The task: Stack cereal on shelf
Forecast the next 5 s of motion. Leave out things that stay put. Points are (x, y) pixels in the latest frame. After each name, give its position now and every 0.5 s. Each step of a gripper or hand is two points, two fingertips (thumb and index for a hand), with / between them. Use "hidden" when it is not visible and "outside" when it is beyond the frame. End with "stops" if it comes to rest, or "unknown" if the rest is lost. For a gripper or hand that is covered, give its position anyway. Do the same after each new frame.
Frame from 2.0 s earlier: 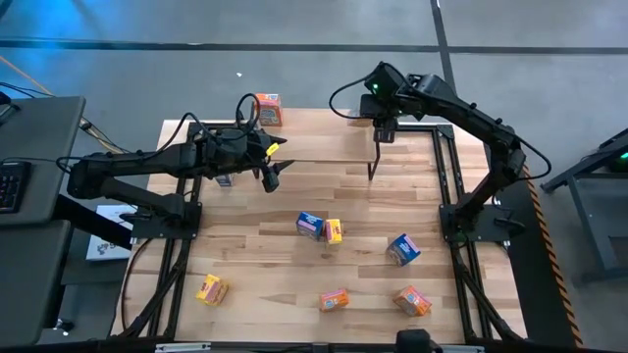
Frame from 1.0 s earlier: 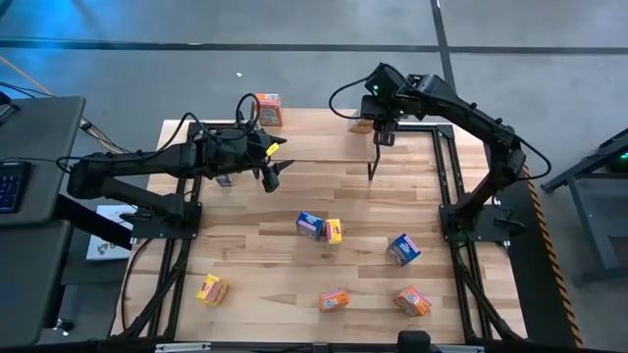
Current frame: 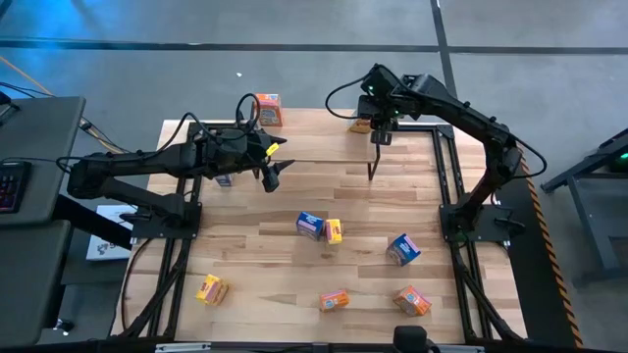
robot's right gripper: (372, 122)/(373, 112) (370, 122)/(372, 108) (370, 120)/(372, 105) (369, 118)/(371, 104) (369, 117)/(372, 101) (372, 118)/(376, 102) (373, 112)/(378, 96) (374, 112)/(379, 96) (380, 118)/(387, 102) (391, 145)/(398, 130) (389, 172)/(395, 157)

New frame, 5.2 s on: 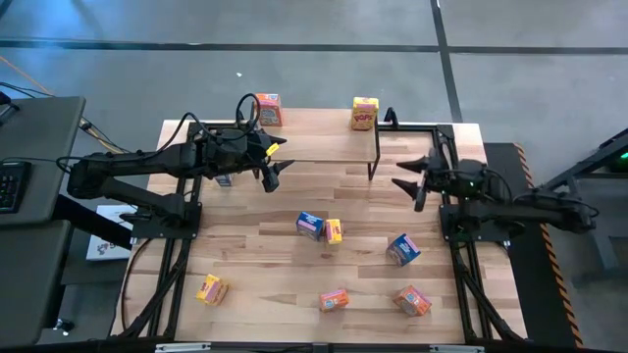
robot's left gripper: (287, 141)/(294, 160) (287, 141)/(294, 160) (287, 141)/(294, 160) (287, 141)/(294, 160) (287, 141)/(294, 160) (287, 140)/(294, 159) (290, 136)/(297, 156) (291, 152)/(294, 173) (300, 181)/(299, 205) (307, 202)/(304, 224) (312, 208)/(308, 230)
robot's right gripper: (391, 179)/(395, 165) (391, 190)/(393, 175) (390, 196)/(392, 181) stops

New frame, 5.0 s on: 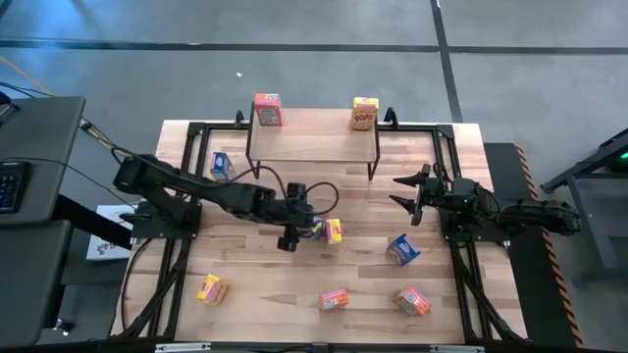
blue cereal box: (310, 226) (310, 226) (311, 226) (311, 226) (307, 223) (307, 198) (315, 136) (315, 126) (315, 116) stops
robot's left gripper: (312, 208)/(308, 230) (312, 212)/(308, 232) (309, 214)/(305, 232) (307, 217)/(304, 230) (303, 215)/(301, 227) (301, 186)/(300, 199) (305, 130)/(307, 143) (303, 96)/(305, 110) (306, 96)/(307, 109) (307, 107)/(307, 119) (309, 109)/(309, 121)

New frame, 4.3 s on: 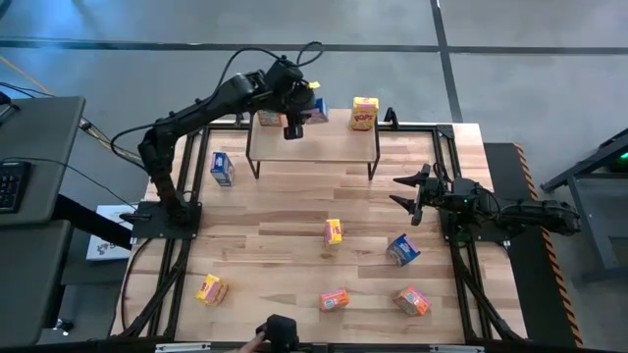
hand on the left: (257, 351)/(264, 332) (259, 351)/(267, 331) (261, 350)/(269, 330) (262, 349)/(271, 328) (262, 348)/(271, 326) (262, 346)/(272, 323) (261, 345)/(271, 320) (260, 343)/(270, 317) (252, 345)/(262, 319) (239, 349)/(249, 325) outside
robot's left gripper: (308, 103)/(309, 116) (309, 109)/(308, 121) (310, 108)/(309, 120) (310, 109)/(310, 121) (310, 109)/(310, 122) (311, 106)/(311, 120) (311, 105)/(310, 120) (312, 102)/(311, 119) (311, 98)/(311, 119) (306, 89)/(307, 112) (283, 92)/(289, 115)

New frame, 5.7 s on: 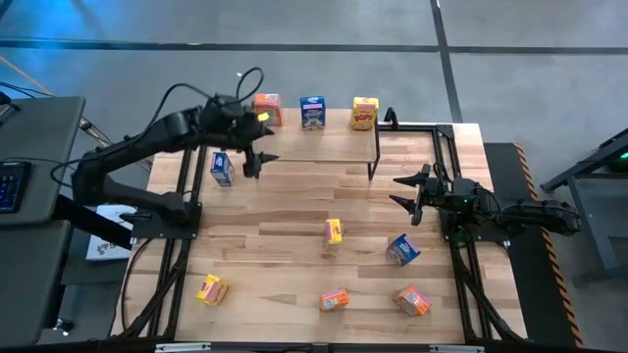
robot's left gripper: (274, 135)/(278, 157) (278, 157)/(281, 179) (284, 166)/(289, 188) (285, 158)/(292, 180) (284, 154)/(292, 177) (282, 148)/(292, 170) (280, 147)/(291, 169) (264, 137)/(276, 159) (262, 140)/(274, 161) stops
robot's right gripper: (389, 195)/(392, 181) (389, 195)/(392, 181) (389, 195)/(392, 181) (389, 195)/(392, 180) (389, 198)/(391, 182) (388, 203)/(391, 183) (389, 200)/(391, 183) (401, 186)/(398, 171) (382, 175)/(385, 165) (352, 196)/(363, 186) (337, 213)/(354, 205)

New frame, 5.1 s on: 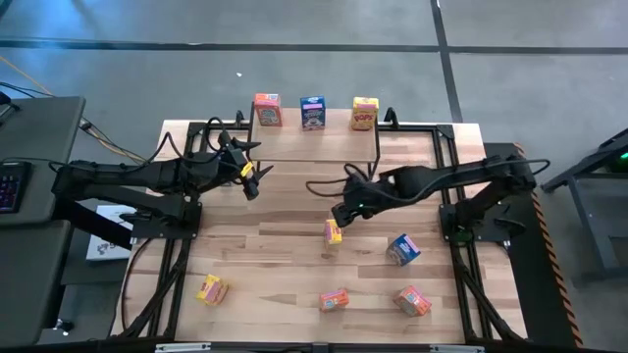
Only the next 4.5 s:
yellow Pops cereal box: (333, 231) (333, 231) (333, 231) (333, 231) (333, 231) (333, 231) (334, 230) (335, 217) (343, 190) (352, 161)
robot's right gripper: (335, 216)/(353, 209) (329, 227)/(347, 221) (325, 236)/(344, 230) (322, 236)/(341, 230) (325, 236)/(342, 230) (328, 236)/(339, 231) (330, 236)/(337, 232) (333, 221)/(339, 214) (341, 192)/(344, 183) (353, 165)/(353, 155)

